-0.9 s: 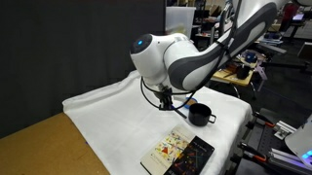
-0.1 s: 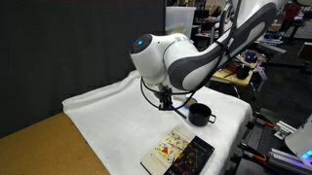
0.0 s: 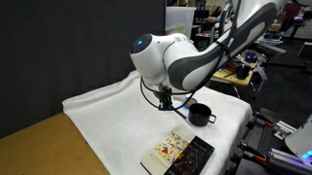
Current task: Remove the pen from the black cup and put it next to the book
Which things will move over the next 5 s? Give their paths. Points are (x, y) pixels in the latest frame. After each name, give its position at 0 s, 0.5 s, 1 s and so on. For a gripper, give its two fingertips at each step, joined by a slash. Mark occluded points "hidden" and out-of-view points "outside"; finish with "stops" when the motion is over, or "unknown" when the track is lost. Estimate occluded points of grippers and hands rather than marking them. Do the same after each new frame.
pen with blue cap: (177, 111) (176, 118) (176, 126) (178, 132) (178, 127) (178, 123) hidden hidden hidden hidden hidden
gripper: (169, 104)/(169, 107) (167, 111)/(167, 114) (168, 119)/(167, 123) (169, 127)/(169, 131) (170, 122)/(169, 125) (170, 121)/(169, 124) (168, 110)/(168, 113) stops

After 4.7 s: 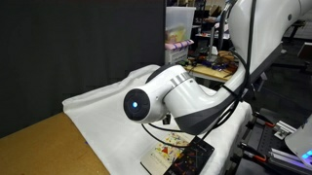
gripper: (168, 107)/(168, 111) (167, 112)/(168, 116) (169, 120)/(169, 124) (169, 121)/(169, 124) (169, 121)/(170, 125) (169, 121)/(170, 125) (168, 118)/(171, 130) (168, 115)/(172, 133) stops

